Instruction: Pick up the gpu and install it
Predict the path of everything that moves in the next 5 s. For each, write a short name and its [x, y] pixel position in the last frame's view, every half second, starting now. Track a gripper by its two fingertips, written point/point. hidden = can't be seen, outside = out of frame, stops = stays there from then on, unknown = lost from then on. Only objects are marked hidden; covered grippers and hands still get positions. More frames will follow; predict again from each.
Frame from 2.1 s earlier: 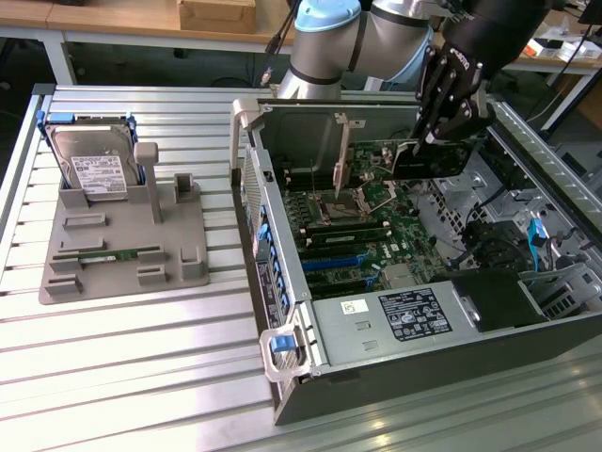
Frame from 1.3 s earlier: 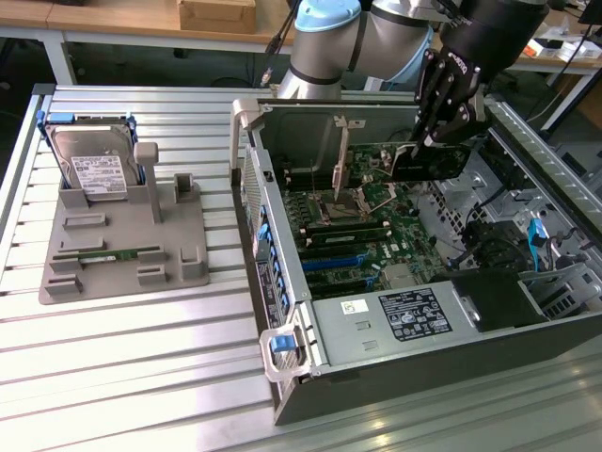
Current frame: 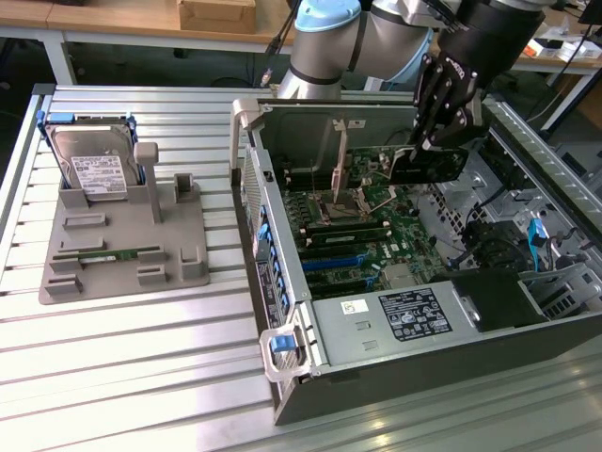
graphics card: [401, 168] [400, 169] [399, 171] [398, 172] [397, 173] [397, 174] [396, 175] [395, 176] stops
gripper: [414, 150]/[417, 159] [413, 151]/[417, 160] [412, 153]/[416, 162] [411, 154]/[415, 164] [411, 156]/[414, 165] [410, 157]/[414, 166] stops

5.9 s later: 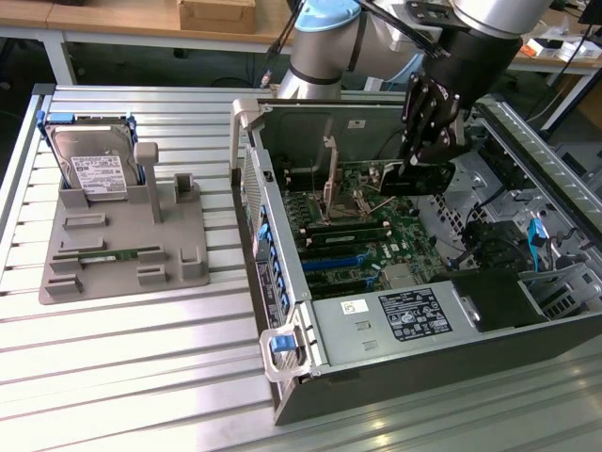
graphics card: [389, 181] [383, 187] [376, 194] [369, 200] [362, 206] [361, 212] [359, 218] [357, 223] [354, 229] [351, 234] [348, 237]
gripper: [401, 164]/[405, 174] [398, 172]/[402, 182] [393, 182]/[396, 192] [387, 191]/[390, 201] [372, 192]/[375, 202] [369, 193]/[372, 203] [369, 200]/[372, 210] [369, 209]/[373, 219] [364, 217]/[368, 227] [362, 223]/[365, 233] [358, 229]/[362, 239]

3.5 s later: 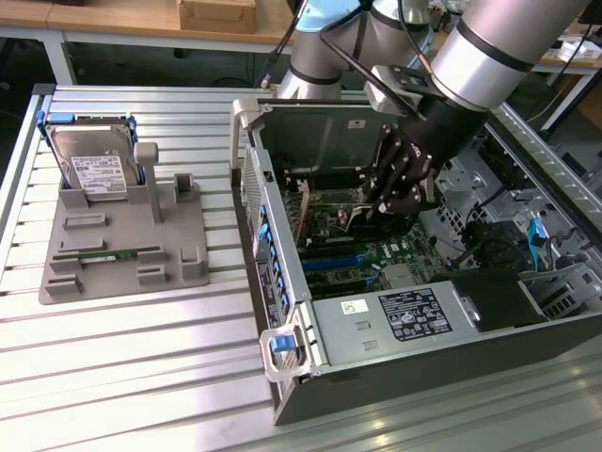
graphics card: [357, 223] [354, 229] [351, 234] [348, 237] [346, 240] [343, 242] [342, 242] stops
gripper: [369, 209]/[373, 219] [364, 217]/[368, 227] [362, 223]/[365, 233] [358, 229]/[362, 239] [357, 230]/[360, 240] [352, 231]/[355, 241] [347, 231]/[351, 241] stops

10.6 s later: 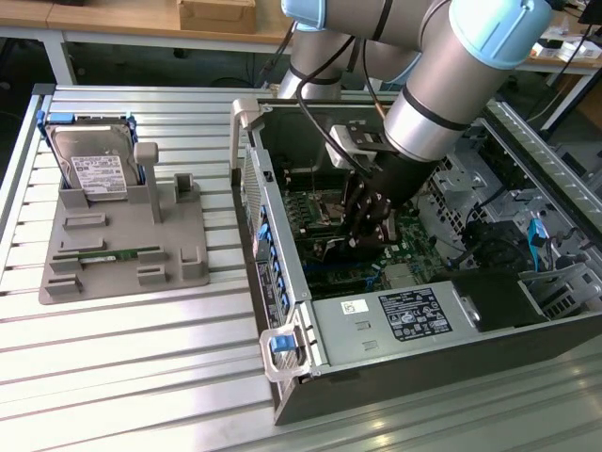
gripper: [340, 243]/[344, 253] [340, 241]/[345, 255] [341, 228]/[350, 253] [345, 215]/[350, 227] [362, 217]/[364, 222] [376, 217]/[379, 222] [385, 217]/[388, 222] [385, 217]/[388, 222] [365, 222]/[367, 227] [344, 225]/[346, 231] [333, 229]/[335, 234]

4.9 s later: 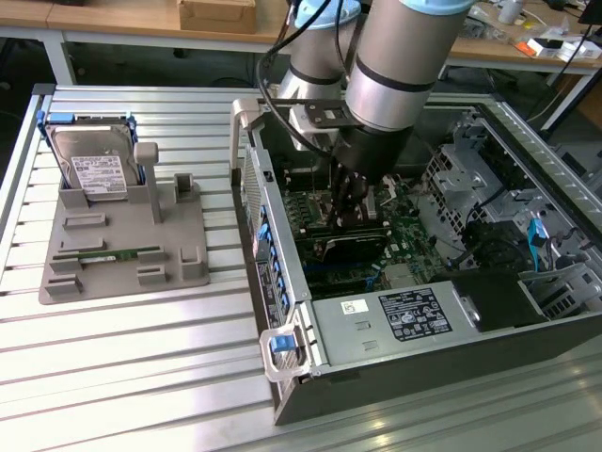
gripper: [334, 228]/[336, 233] [322, 237]/[324, 242] [322, 237]/[324, 242] [329, 227]/[332, 233] [353, 228]/[355, 233] [364, 231]/[367, 236] [363, 234]/[365, 239] [381, 221]/[384, 226] [396, 207]/[399, 212] [406, 193]/[409, 198] [406, 193]/[409, 198]

